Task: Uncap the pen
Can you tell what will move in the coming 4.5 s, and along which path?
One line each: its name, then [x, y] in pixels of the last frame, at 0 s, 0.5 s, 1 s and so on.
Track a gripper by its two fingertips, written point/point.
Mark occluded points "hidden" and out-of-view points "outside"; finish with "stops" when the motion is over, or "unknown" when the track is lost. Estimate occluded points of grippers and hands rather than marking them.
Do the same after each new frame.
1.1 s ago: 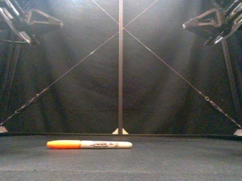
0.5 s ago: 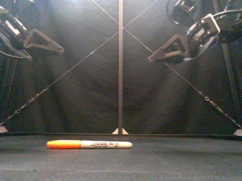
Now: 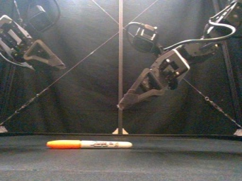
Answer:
orange pen cap: [64, 144] [64, 144] [64, 144] [67, 108] [71, 71] [73, 62] [74, 61] [73, 60] [67, 57] [62, 54]
white marker body with orange tip: [98, 145] [98, 145] [99, 145] [97, 111] [96, 75] [97, 66] [98, 64] [103, 64] [113, 63] [119, 62]
robot's left gripper: [57, 59]/[54, 56] [60, 63]/[49, 51] [61, 64]/[51, 52] [69, 57]/[61, 44] [76, 56]/[69, 43] [78, 60]/[73, 48] [77, 60]/[73, 49] [76, 57]/[73, 51] [69, 54]/[65, 48] [63, 52]/[59, 45]
robot's right gripper: [130, 89]/[125, 94] [125, 115]/[121, 118] [128, 128]/[123, 129] [122, 112]/[120, 114] [116, 64]/[115, 67] [115, 60]/[115, 64] [117, 59]/[116, 63] [121, 58]/[120, 62] [134, 57]/[133, 61] [138, 55]/[137, 59]

